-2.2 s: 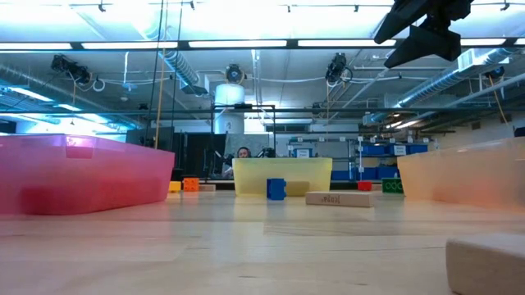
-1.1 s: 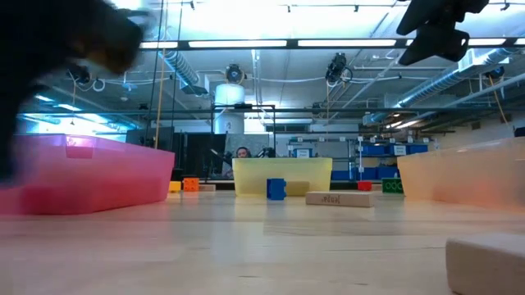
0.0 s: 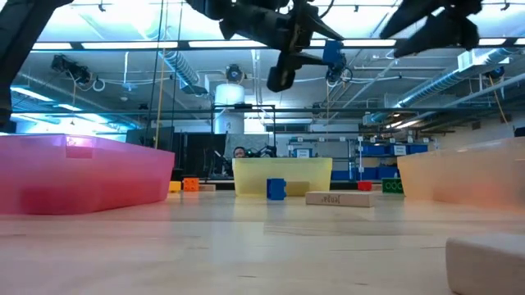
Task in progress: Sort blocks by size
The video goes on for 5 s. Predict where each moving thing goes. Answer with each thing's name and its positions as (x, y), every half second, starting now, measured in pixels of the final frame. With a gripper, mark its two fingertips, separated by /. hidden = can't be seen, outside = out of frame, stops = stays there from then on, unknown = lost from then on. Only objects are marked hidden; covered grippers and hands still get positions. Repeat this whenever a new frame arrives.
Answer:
blue toy brick: (332, 52) (329, 30) (327, 22) (327, 22) (334, 17) (378, 48) (441, 107) hidden hidden hidden hidden
robot's left gripper: (336, 61)/(343, 39) (334, 32)/(335, 8) (333, 29)/(334, 5) (334, 30)/(335, 7) (339, 37)/(340, 7) (326, 55)/(327, 33) (294, 94)/(301, 83) (264, 112)/(271, 102) (219, 108)/(225, 100) (227, 118)/(230, 111) (259, 138)/(261, 134)
robot's right gripper: (383, 42)/(396, 59) (333, 28)/(346, 37) (320, 25)/(333, 30) (318, 32)/(325, 35) (319, 31)/(326, 34) (354, 33)/(363, 39) (426, 114)/(443, 117) (456, 161)/(481, 164) (455, 152)/(496, 159) (431, 126)/(463, 135) (429, 125)/(457, 134)

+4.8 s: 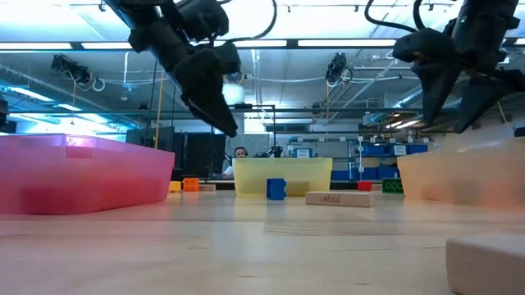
blue toy brick: (276, 189) (276, 189) (276, 189) (276, 189) (280, 187) (299, 144) (318, 45) hidden hidden hidden hidden
robot's left gripper: (235, 134)/(235, 128) (274, 154)/(278, 151) (279, 174)/(285, 175) (277, 186)/(283, 190) (279, 186)/(283, 189) (302, 157)/(306, 157) (314, 44)/(321, 30) outside outside outside outside
robot's right gripper: (429, 125)/(458, 134) (427, 124)/(453, 133) (427, 123)/(451, 133) (423, 121)/(448, 132) (424, 121)/(448, 132) (423, 108)/(445, 123) (386, 7)/(392, 34) outside/(344, 4) outside outside outside

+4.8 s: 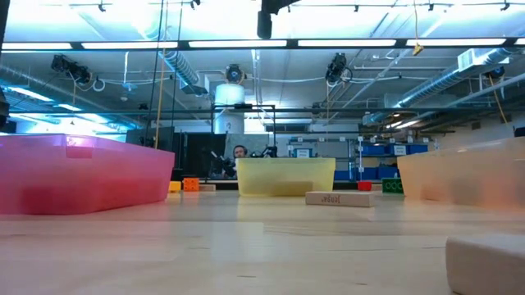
robot's left gripper: outside outside (305, 3)/outside (299, 9)/outside (293, 26)/(302, 14) (263, 26)/(273, 18) (247, 33)/(255, 26) (247, 18)/(256, 10) outside outside outside
robot's right gripper: outside outside (366, 3)/outside (352, 2)/(360, 6) (434, 122)/(444, 125) (485, 144)/(507, 145) (512, 137)/outside outside outside outside outside

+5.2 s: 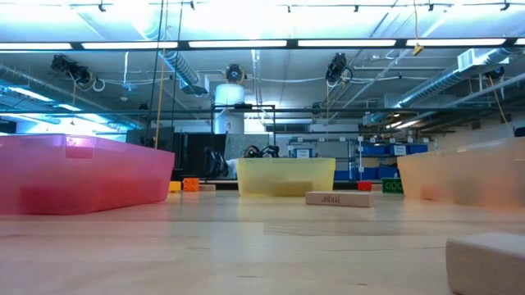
robot's right gripper: outside outside outside outside outside outside outside outside outside (467, 58)/(497, 84) (439, 41)/(483, 66)

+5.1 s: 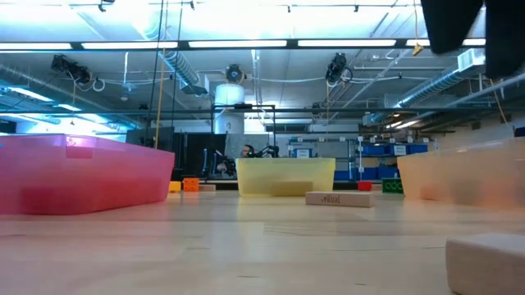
wooden Jenga block: (497, 269) (497, 269) (496, 261) (495, 252) (440, 234) (315, 163) hidden hidden hidden hidden hidden
robot's left gripper: outside outside outside outside (142, 6)/outside (156, 25)/(150, 14) (157, 43)/(162, 38) (157, 48)/(164, 45) (158, 48)/(164, 44) (167, 35)/(173, 26) (169, 48)/(174, 37)
robot's right gripper: (450, 54)/(500, 77) outside outside outside (395, 247)/(414, 245) (244, 161)/(250, 161) (271, 138)/(275, 139) (283, 165)/(290, 166) (280, 154)/(296, 158) (291, 111)/(307, 113) (357, 110)/(376, 117)

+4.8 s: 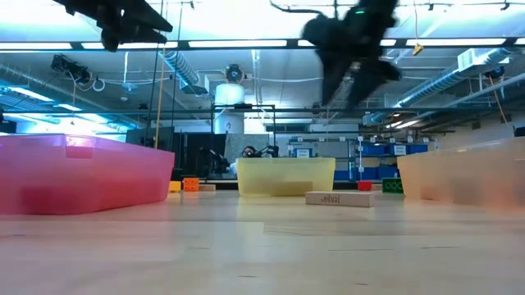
red toy brick: hidden hidden hidden hidden hidden hidden hidden (190, 144) (263, 68) (294, 39) (322, 48)
robot's left gripper: (168, 39)/(173, 27) (183, 50)/(191, 42) (173, 91)/(188, 87) (148, 130)/(166, 133) (130, 167)/(144, 174) (116, 189)/(132, 193) (133, 193)/(141, 195) (184, 154)/(195, 150) (264, 73)/(270, 60) (296, 47)/(299, 30) (327, 53)/(327, 36)
robot's right gripper: (321, 106)/(342, 114) (379, 109)/(394, 119) (380, 108)/(385, 120) (369, 117)/(373, 129) (368, 125)/(373, 139) (358, 120)/(365, 135) (355, 119)/(362, 133) (353, 121)/(362, 133) (322, 71)/(325, 82) (312, 34)/(316, 42) (311, 42)/(315, 49)

